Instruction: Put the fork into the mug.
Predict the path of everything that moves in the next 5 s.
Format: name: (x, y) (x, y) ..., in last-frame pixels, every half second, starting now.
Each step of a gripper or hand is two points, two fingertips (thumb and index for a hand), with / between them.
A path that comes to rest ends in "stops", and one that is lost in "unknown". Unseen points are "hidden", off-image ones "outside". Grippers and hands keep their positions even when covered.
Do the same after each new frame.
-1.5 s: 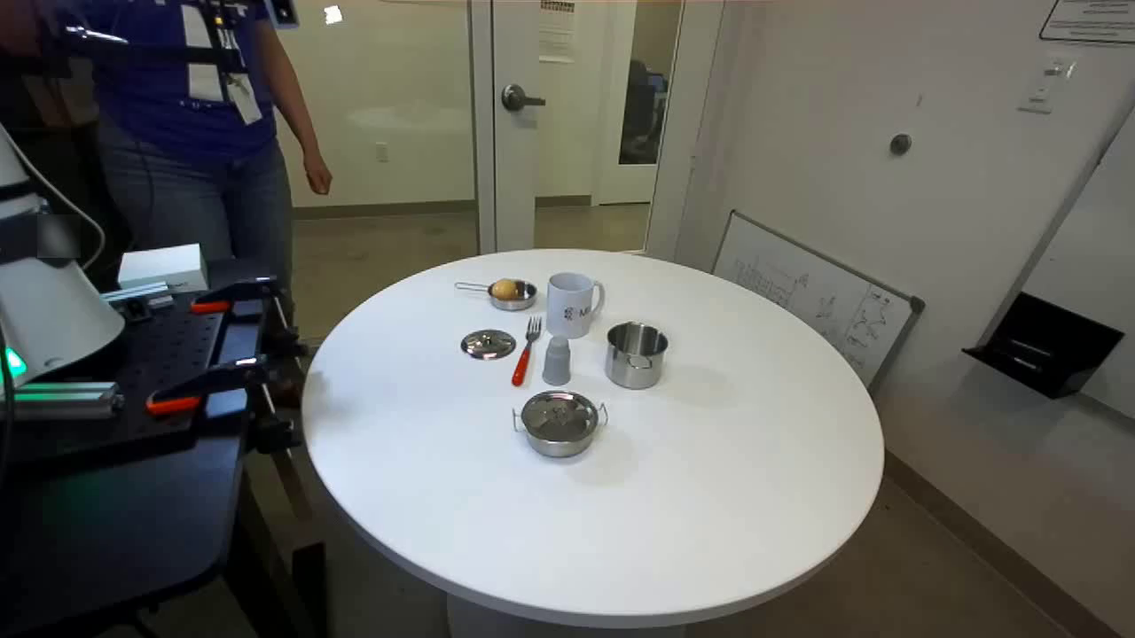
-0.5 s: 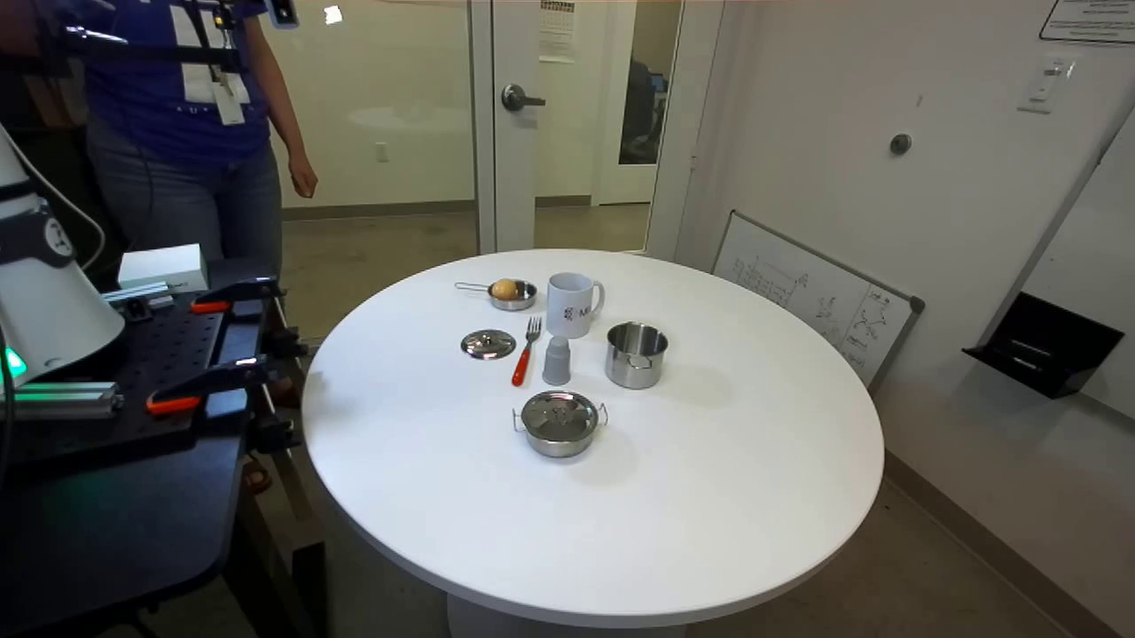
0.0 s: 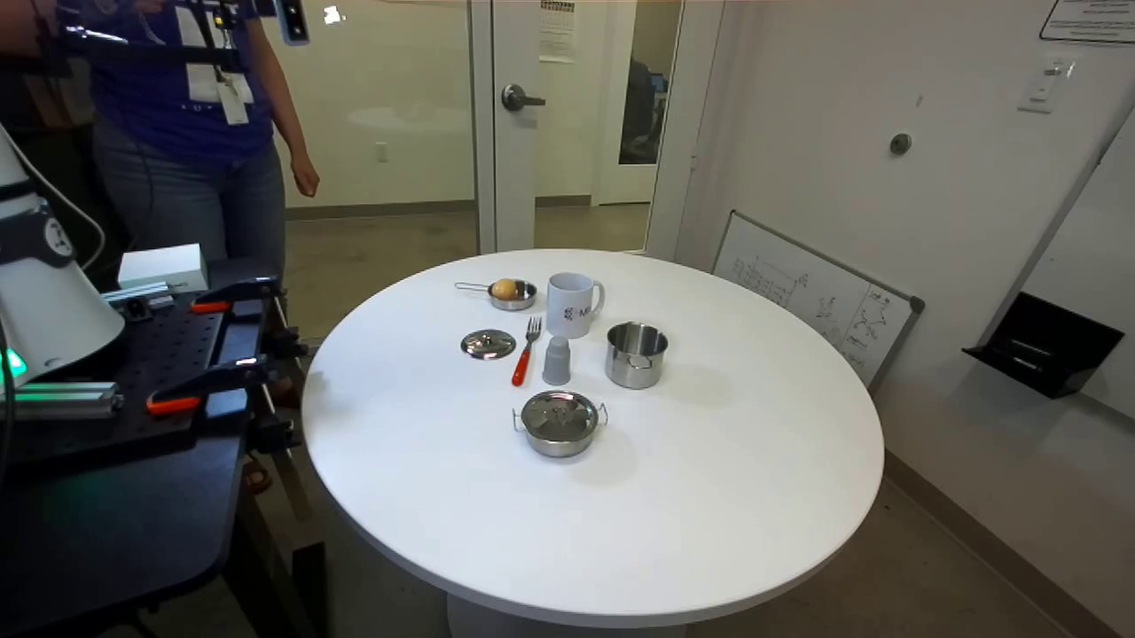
human hand on the left: outside outside outside outside (167, 16)/(182, 30) (181, 32)/(202, 43) outside outside (151, 21)/(170, 32) (147, 30)/(166, 44) (135, 44)/(151, 62)
gripper: (301, 46)/(274, 21) (364, 107)/(321, 91) (417, 171)/(371, 158) (417, 177)/(371, 164) (439, 234)/(392, 220) (468, 279)/(415, 266) (477, 291)/(424, 278) (500, 306)/(447, 299) (520, 332)/(467, 328) (531, 343)/(479, 340) (533, 362)/(481, 358)

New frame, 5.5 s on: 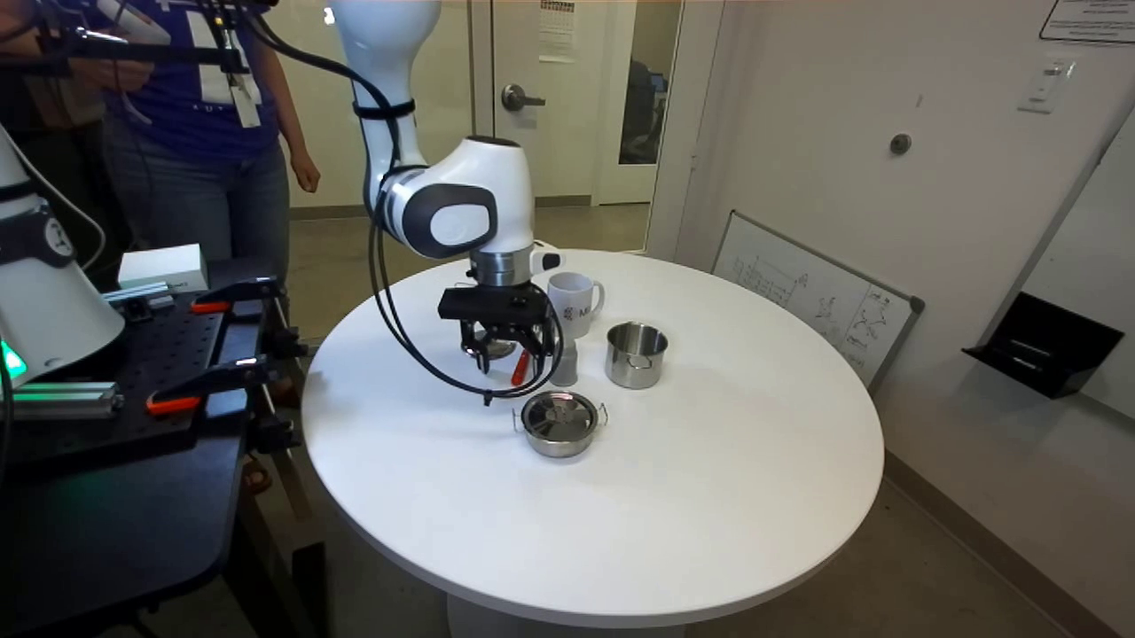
fork with red handle: (527, 351) (529, 349) (532, 347) (536, 340) (547, 309) (559, 279) (573, 248) (584, 243) (587, 250) stops
gripper: (536, 373)/(488, 370) (534, 377)/(515, 376) (532, 377)/(521, 376) (539, 365)/(527, 366) (545, 343)/(532, 344) (564, 297)/(551, 300) (587, 256)/(574, 260) (599, 241)/(587, 246) (604, 242)/(593, 247) (616, 224)/(606, 231) (613, 226)/(603, 233)

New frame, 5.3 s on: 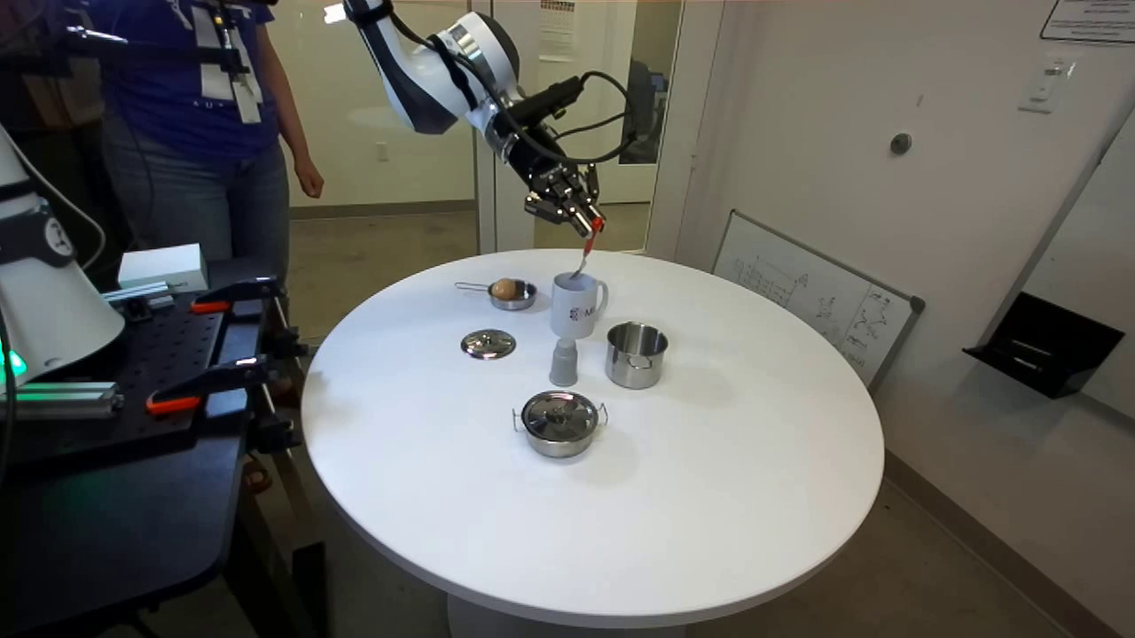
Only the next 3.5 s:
fork with red handle: (589, 246) (587, 250) (587, 250) (584, 272) (582, 289) stops
gripper: (604, 227)/(595, 233) (602, 230)/(593, 236) (603, 228)/(594, 234) (608, 221)/(585, 236) (610, 213)/(566, 239) (594, 230)/(546, 254) (592, 230)/(544, 257) (611, 225)/(559, 253)

